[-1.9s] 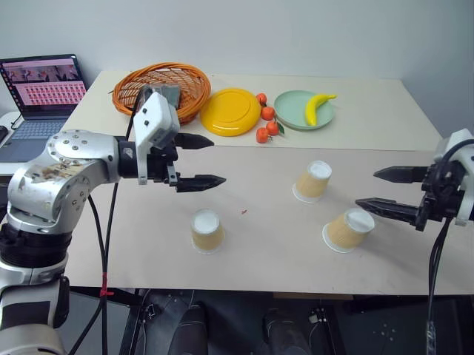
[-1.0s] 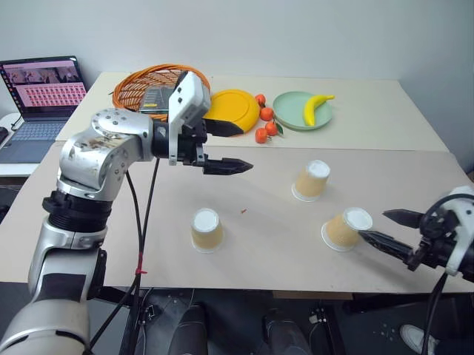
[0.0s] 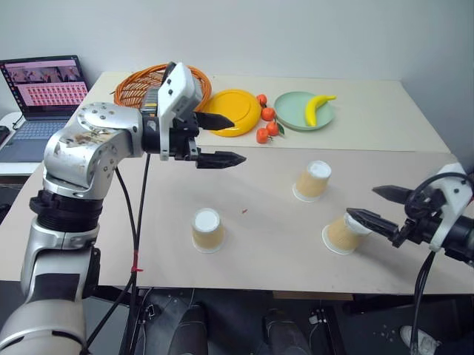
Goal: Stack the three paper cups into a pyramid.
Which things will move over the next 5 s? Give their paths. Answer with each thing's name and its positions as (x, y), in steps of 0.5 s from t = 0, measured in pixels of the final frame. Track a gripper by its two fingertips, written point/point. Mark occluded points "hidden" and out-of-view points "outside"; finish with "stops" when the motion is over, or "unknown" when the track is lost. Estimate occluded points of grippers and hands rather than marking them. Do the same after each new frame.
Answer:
tan paper cup: (348, 233) (348, 233) (348, 230) (335, 218) (274, 208) (256, 203) stops
tan paper cup: (312, 181) (312, 181) (312, 181) (312, 181) hidden hidden hidden (312, 181) (311, 181) (306, 178) (301, 178)
left gripper: (235, 125)/(247, 158) (239, 124)/(250, 157) (238, 122)/(250, 156) (231, 124)/(244, 159) (214, 140)/(229, 173) (203, 142)/(222, 175) (202, 143)/(221, 176) (211, 141)/(228, 174) (219, 138)/(235, 172) (215, 138)/(232, 172) (211, 138)/(229, 172)
right gripper: (372, 189)/(346, 210) (365, 201)/(340, 220) (362, 209)/(338, 225) (348, 200)/(326, 216) (283, 185)/(268, 210) (260, 181)/(250, 206) (265, 163)/(254, 193) (316, 110)/(299, 138) (358, 168)/(338, 187) (331, 161)/(314, 180) (311, 159)/(298, 177)

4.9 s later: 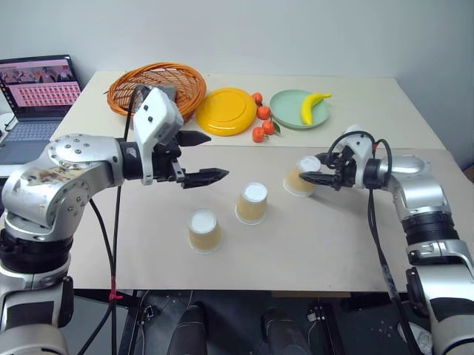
tan paper cup: (302, 176) (297, 186) (291, 196) (287, 205) stops
tan paper cup: (207, 231) (207, 231) (207, 231) (207, 231) (207, 231) (207, 231) (207, 231) (207, 231) (207, 231) (212, 224) (216, 219)
left gripper: (211, 138)/(229, 172) (212, 139)/(230, 173) (214, 140)/(230, 173) (215, 139)/(231, 173) (215, 137)/(231, 171) (196, 162)/(211, 196) (173, 194)/(194, 224) (168, 224)/(195, 248) (171, 221)/(199, 241) (193, 206)/(217, 229) (210, 195)/(230, 217)
right gripper: (313, 157)/(298, 175) (306, 166)/(294, 185) (299, 174)/(289, 196) (293, 181)/(285, 206) (300, 164)/(293, 194) (317, 162)/(317, 196) (308, 162)/(312, 194) (295, 159)/(299, 189) (301, 155)/(304, 186) (316, 155)/(321, 188) (326, 155)/(330, 190)

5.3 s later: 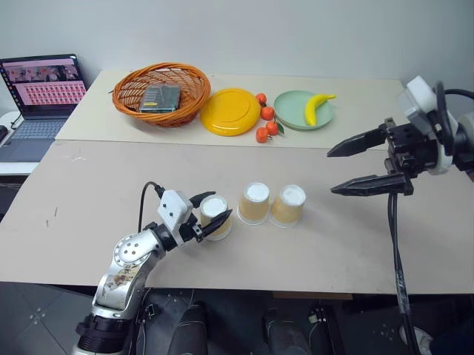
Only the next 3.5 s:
tan paper cup: (216, 217) (184, 157) (252, 143) (279, 162) (282, 174) (282, 179) (279, 183) (277, 185)
left gripper: (216, 192)/(233, 209) (176, 131)/(200, 147) (260, 112)/(275, 131) (294, 133)/(306, 154) (298, 147)/(308, 169) (302, 115)/(317, 139) (303, 58)/(328, 85) (278, 30)/(307, 59)
right gripper: (327, 155)/(330, 190) (331, 159)/(333, 195) (333, 181)/(328, 215) (340, 192)/(329, 226) (349, 195)/(334, 229) (355, 194)/(339, 228) (360, 189)/(344, 223) (367, 178)/(350, 212)

